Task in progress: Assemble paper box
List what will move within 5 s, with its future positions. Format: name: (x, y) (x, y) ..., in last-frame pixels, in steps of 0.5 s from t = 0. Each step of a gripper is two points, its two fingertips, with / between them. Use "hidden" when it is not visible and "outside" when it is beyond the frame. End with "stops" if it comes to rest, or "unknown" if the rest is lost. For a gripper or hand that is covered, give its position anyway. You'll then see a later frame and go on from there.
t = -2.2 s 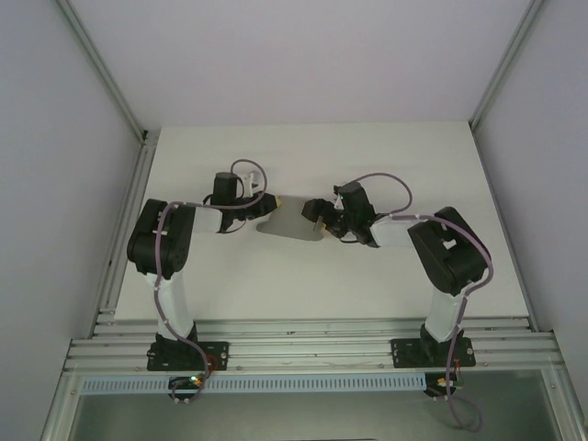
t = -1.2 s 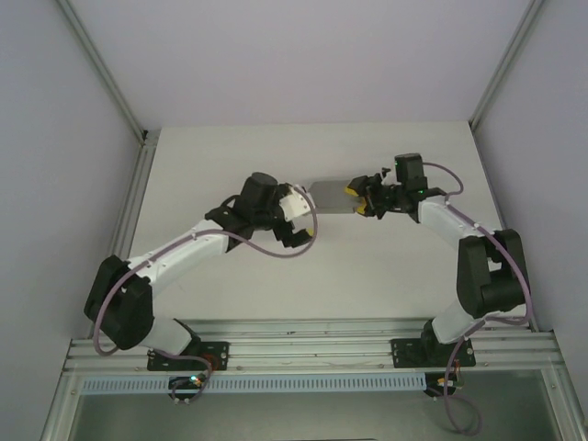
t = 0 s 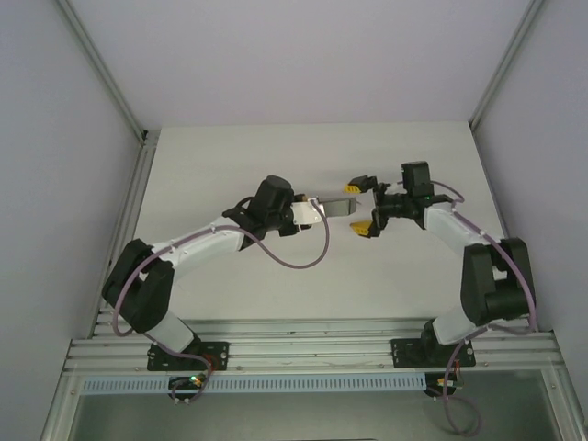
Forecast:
grey paper box: (329, 207) (317, 221) (308, 232) stops
robot's left gripper: (308, 200)/(311, 213) (289, 230)/(291, 243) (290, 231)/(292, 243) (290, 231)/(293, 243) (291, 232)/(293, 243) stops
robot's right gripper: (344, 190)/(351, 222) (354, 198)/(372, 198) (330, 220)/(342, 217) (331, 214)/(334, 214) (333, 216)/(333, 216) (332, 216)/(332, 216) (329, 230)/(331, 229) (329, 239)/(342, 235) (334, 219)/(343, 218) (339, 215)/(350, 211) (337, 216)/(339, 215)

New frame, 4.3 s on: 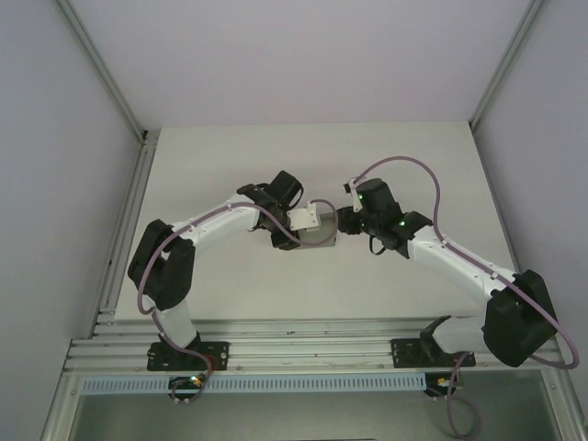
grey paper box: (310, 229) (310, 229) (310, 229) (308, 229) (306, 230) (303, 231) (300, 233) stops
robot's left gripper: (294, 228)/(296, 240) (294, 228)/(296, 240) (294, 228)/(296, 240) (293, 226)/(296, 240) (291, 225)/(294, 240) (284, 201)/(297, 232) (262, 204)/(282, 222) (262, 216)/(272, 221) (266, 222)/(272, 224) (270, 222)/(270, 222) (271, 220)/(271, 220)
robot's right gripper: (338, 213)/(351, 210) (335, 218)/(344, 213) (336, 216)/(336, 216) (332, 215)/(332, 215) (329, 218)/(329, 218) (325, 220)/(325, 220) (325, 222)/(325, 222) stops

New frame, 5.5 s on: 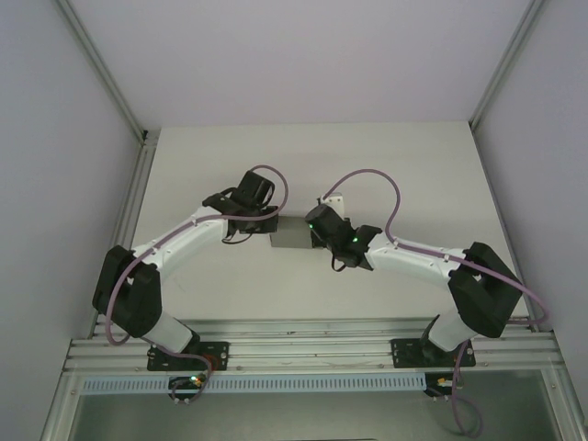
grey paper box: (296, 232) (297, 232) (298, 232) (297, 230) (294, 230) (294, 228) (295, 226) (294, 225) (293, 224) (293, 224) (296, 213)
robot's left gripper: (271, 221)/(271, 221) (270, 221)/(271, 221) (272, 222)/(272, 222) (256, 223)/(285, 225) (261, 222)/(276, 217) (267, 223)/(272, 221) (269, 220)/(273, 218) (267, 215)/(274, 212) (247, 193)/(274, 189) (194, 209)/(225, 199) (199, 213)/(229, 204)
robot's right gripper: (321, 225)/(323, 225) (310, 221)/(338, 219) (317, 211)/(339, 214) (316, 216)/(330, 220) (314, 216)/(326, 220) (317, 219)/(323, 221) (318, 216)/(321, 217) (314, 210)/(322, 213) (302, 199)/(331, 196) (282, 226)/(294, 197) (295, 218)/(298, 206)

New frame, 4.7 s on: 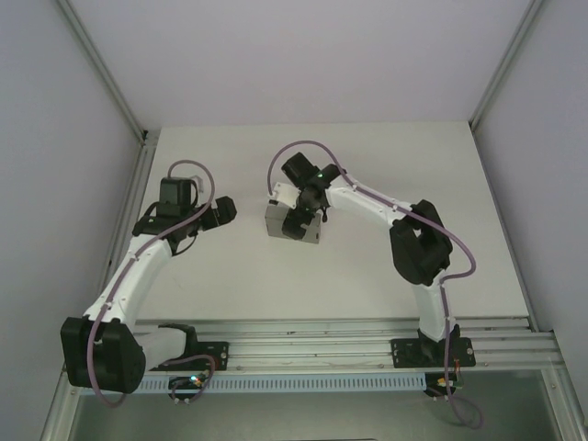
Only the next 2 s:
grey paper box: (293, 223) (298, 206) (304, 224) (306, 231) (306, 231)
robot's left gripper: (197, 214)/(228, 205) (199, 214)/(229, 204) (191, 214)/(222, 204) (171, 209)/(204, 203) (158, 196)/(192, 189)
robot's right gripper: (289, 228)/(300, 200) (298, 213)/(300, 201) (310, 242)/(312, 208) (385, 224)/(418, 218) (393, 203)/(424, 203)

